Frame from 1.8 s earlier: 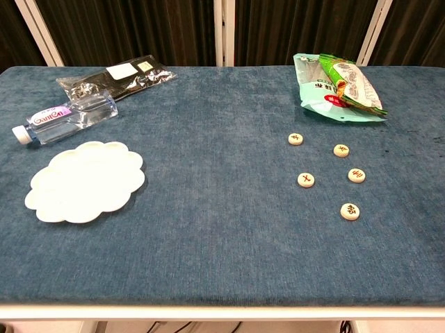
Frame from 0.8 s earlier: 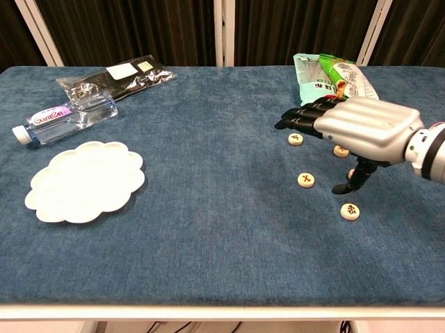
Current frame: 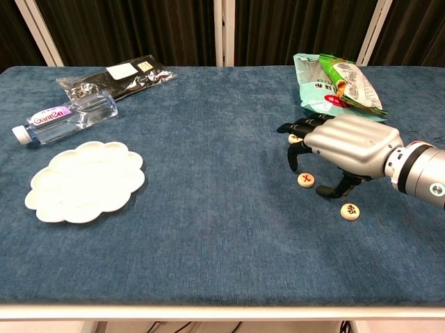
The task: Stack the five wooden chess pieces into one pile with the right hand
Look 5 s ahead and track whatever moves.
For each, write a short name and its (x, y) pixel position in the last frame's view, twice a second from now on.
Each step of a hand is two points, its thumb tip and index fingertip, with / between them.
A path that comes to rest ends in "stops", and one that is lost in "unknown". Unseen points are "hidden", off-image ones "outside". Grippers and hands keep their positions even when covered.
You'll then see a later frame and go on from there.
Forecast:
wooden chess piece with red cross-like character: (306, 180) (306, 180) (309, 176) (322, 168) (351, 164) (358, 170) (357, 171) (357, 171) (357, 171) hidden hidden
right robot hand: (317, 189)/(294, 170) (314, 188)/(297, 174) (316, 182)/(301, 170) (329, 175)/(315, 162) (358, 171)/(343, 159) (364, 177)/(349, 165) (364, 176)/(344, 160) (366, 181)/(341, 160) (374, 215)/(345, 194) (360, 222)/(336, 203) (358, 216)/(342, 203)

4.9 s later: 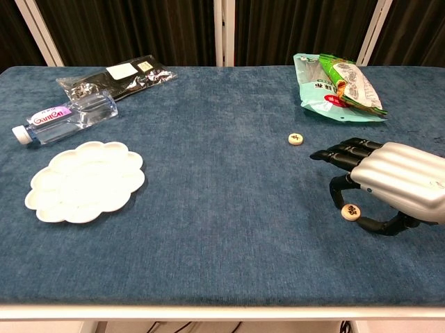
wooden chess piece with bold black character: (350, 212) (355, 193) (364, 165) (360, 167) stops
right robot hand: (357, 220)/(341, 207) (361, 200)/(346, 187) (370, 173)/(355, 160) (366, 176)/(352, 163) (365, 176)/(351, 163) (365, 176)/(346, 158) (364, 163)/(338, 137) (346, 140)/(319, 113) (316, 137)/(295, 116) (304, 144)/(289, 129) (303, 143)/(291, 131)

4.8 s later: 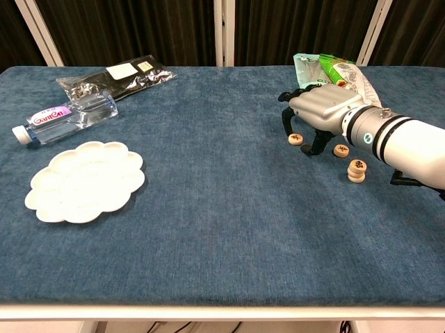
wooden chess piece with thin black character: (296, 139) (299, 130) (349, 121) (370, 145) (364, 158) (361, 161) stops
right robot hand: (302, 148)/(290, 135) (304, 137)/(293, 126) (355, 128)/(343, 115) (377, 151)/(362, 140) (371, 164)/(356, 152) (368, 167)/(353, 156) (369, 168)/(351, 156) (373, 163)/(349, 144) (383, 143)/(352, 113) (365, 152)/(338, 124) (350, 154)/(330, 139)

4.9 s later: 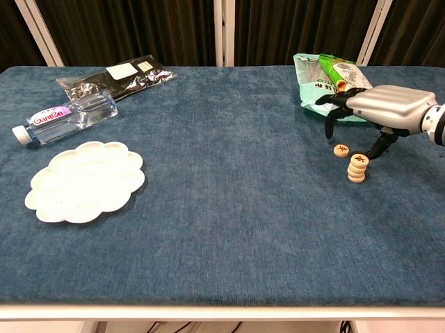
wooden chess piece with dark red character: (341, 151) (341, 151) (344, 145) (357, 134) (364, 141) (364, 156) (363, 155) (360, 156) (356, 154) stops
right robot hand: (350, 154)/(329, 137) (349, 156)/(333, 143) (351, 150)/(338, 139) (363, 139)/(350, 128) (371, 146)/(356, 134) (371, 161)/(356, 150) (370, 160)/(356, 149) (369, 162)/(351, 149) (368, 158)/(340, 142) (364, 142)/(338, 140) (370, 129)/(345, 149)

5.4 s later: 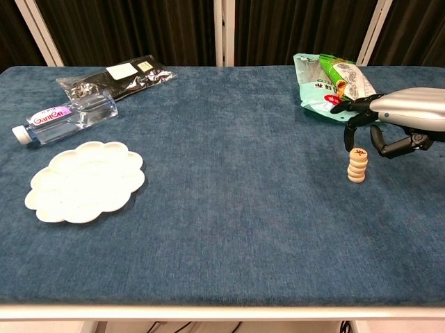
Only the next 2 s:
right robot hand: (374, 127)/(349, 151) (376, 128)/(351, 153) (380, 129)/(356, 153) (380, 123)/(354, 146) (425, 107)/(412, 31)

